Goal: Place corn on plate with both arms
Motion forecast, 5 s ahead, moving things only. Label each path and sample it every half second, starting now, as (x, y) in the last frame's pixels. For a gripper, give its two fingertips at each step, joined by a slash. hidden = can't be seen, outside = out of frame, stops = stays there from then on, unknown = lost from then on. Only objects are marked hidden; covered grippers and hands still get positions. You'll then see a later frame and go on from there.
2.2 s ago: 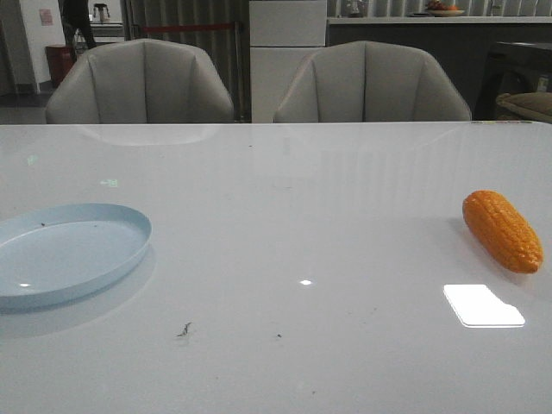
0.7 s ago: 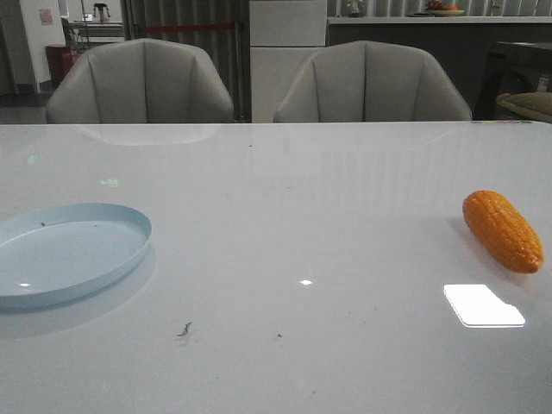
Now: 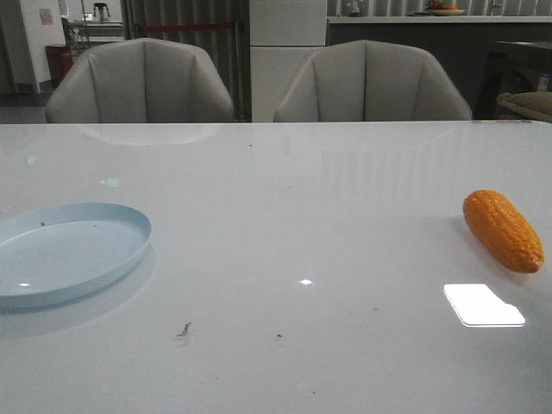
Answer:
light blue plate: (53, 255) (53, 255) (53, 255) (53, 255) (58, 249) (90, 195) (191, 151) (237, 187) (266, 236) (272, 248) (272, 251)
robot's left gripper: outside outside outside outside outside (6, 187)/(18, 185) (111, 137)/(121, 133) (190, 184)/(201, 181) (196, 228)/(210, 225) (182, 212)/(216, 205) outside

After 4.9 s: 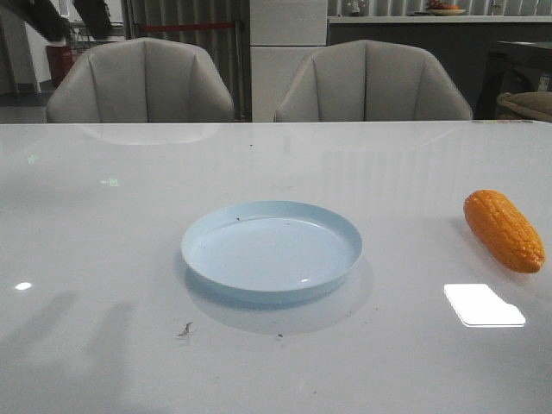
orange corn cob: (503, 231) (503, 231) (503, 231) (503, 231) (503, 231) (505, 225) (424, 130) (289, 166) (284, 237) stops
robot's left gripper: (74, 44)/(110, 42) outside outside outside outside outside outside outside stops
robot's right gripper: outside outside outside (513, 98)/outside (488, 176)/(541, 184) (491, 190)/(532, 196) (415, 92)/(452, 96) (259, 120)/(298, 121) (254, 191)/(297, 189) (304, 5)/(355, 15) outside

